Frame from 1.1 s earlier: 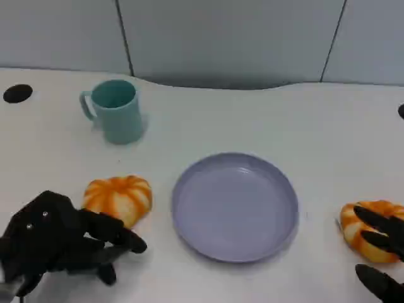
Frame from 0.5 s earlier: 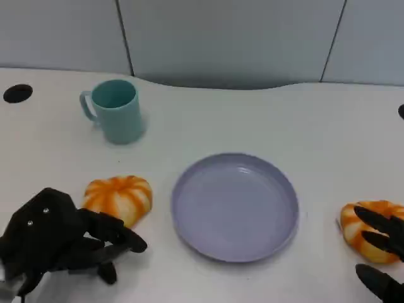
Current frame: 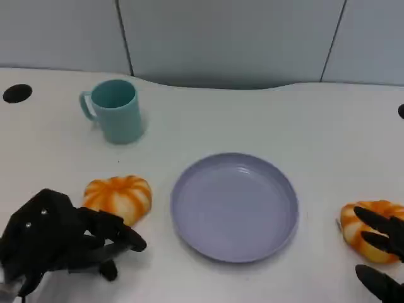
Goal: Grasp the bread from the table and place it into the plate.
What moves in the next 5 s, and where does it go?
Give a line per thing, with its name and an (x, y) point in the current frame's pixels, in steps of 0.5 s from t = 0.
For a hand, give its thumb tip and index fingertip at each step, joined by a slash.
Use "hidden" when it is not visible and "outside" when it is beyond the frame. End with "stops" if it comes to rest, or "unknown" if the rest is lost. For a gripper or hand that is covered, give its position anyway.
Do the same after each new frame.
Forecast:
orange striped bread: (117, 203) (117, 203) (117, 203) (117, 203) (117, 202) (118, 200) (117, 197) (120, 186) (131, 164) (188, 170) (228, 184)
left black robot hand: (128, 246)/(143, 246) (116, 240)/(142, 210) (103, 233)/(140, 173) (106, 219)/(140, 159) (116, 210)/(140, 166) (119, 208)/(137, 171) (120, 204)/(133, 173) (124, 198)/(131, 170) (133, 181)/(134, 154) (184, 191)/(189, 162) (224, 201)/(231, 174)
right black robot hand: (357, 268)/(355, 209) (355, 267)/(353, 208) (353, 267)/(351, 207) (353, 268)/(351, 209) (355, 269)/(353, 209) (357, 267)/(356, 207) (360, 265)/(359, 204) (361, 263)/(362, 203) (361, 261)/(362, 202) (360, 264)/(361, 205) (357, 267)/(357, 207)

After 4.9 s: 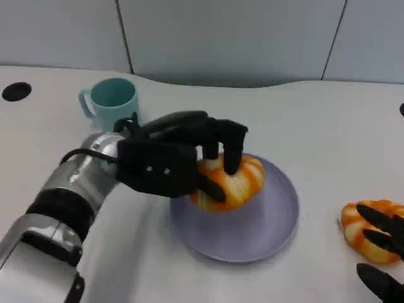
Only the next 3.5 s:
orange striped bread: (227, 182) (229, 191) (221, 205) (210, 206) (209, 209) stops
left black robot hand: (223, 199)/(230, 172) (229, 208)/(237, 183) (211, 211)/(259, 169) (181, 187)/(238, 126) (138, 191)/(178, 126) (130, 231)/(140, 199) (139, 248)/(131, 240) (138, 246)/(124, 242)
right black robot hand: (358, 266)/(357, 206) (355, 271)/(355, 210) (355, 273)/(353, 212) (355, 273)/(354, 212) (354, 273)/(353, 214) (361, 272)/(360, 213) (371, 269)/(370, 212) (370, 267)/(369, 210)

